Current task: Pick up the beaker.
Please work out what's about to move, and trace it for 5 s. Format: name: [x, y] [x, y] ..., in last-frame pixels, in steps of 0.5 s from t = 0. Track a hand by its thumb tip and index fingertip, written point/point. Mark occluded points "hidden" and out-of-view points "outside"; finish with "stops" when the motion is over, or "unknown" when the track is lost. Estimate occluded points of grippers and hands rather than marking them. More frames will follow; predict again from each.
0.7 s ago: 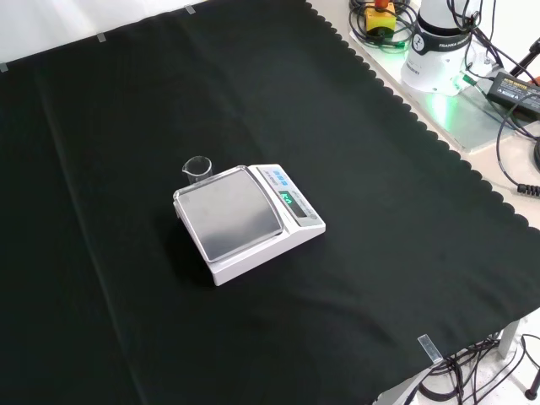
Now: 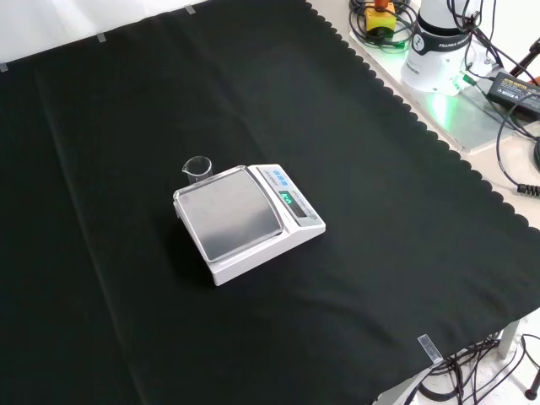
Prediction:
white five-fingered robot hand: outside outside outside outside [221, 53]/[148, 54] [216, 75]/[144, 80] [208, 108]/[139, 118] [209, 129]/[144, 142] [215, 139]/[154, 155] [222, 144]/[162, 163] [227, 149]/[168, 169]

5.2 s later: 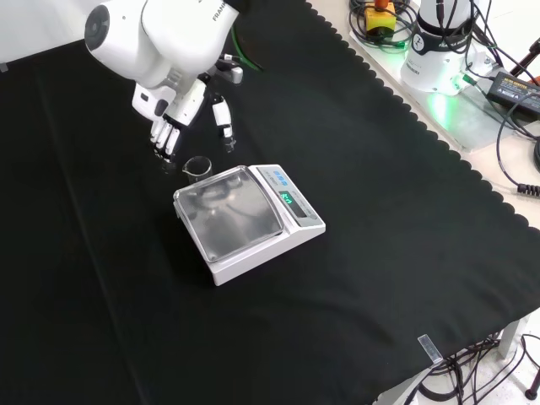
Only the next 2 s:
small clear glass beaker: [199, 175] [199, 175] [202, 174] [212, 166] [208, 160]
white five-fingered robot hand: [229, 151]/[170, 171] [232, 161]/[174, 179] [233, 164]/[184, 178] [235, 159]/[196, 169] [231, 150]/[192, 162]

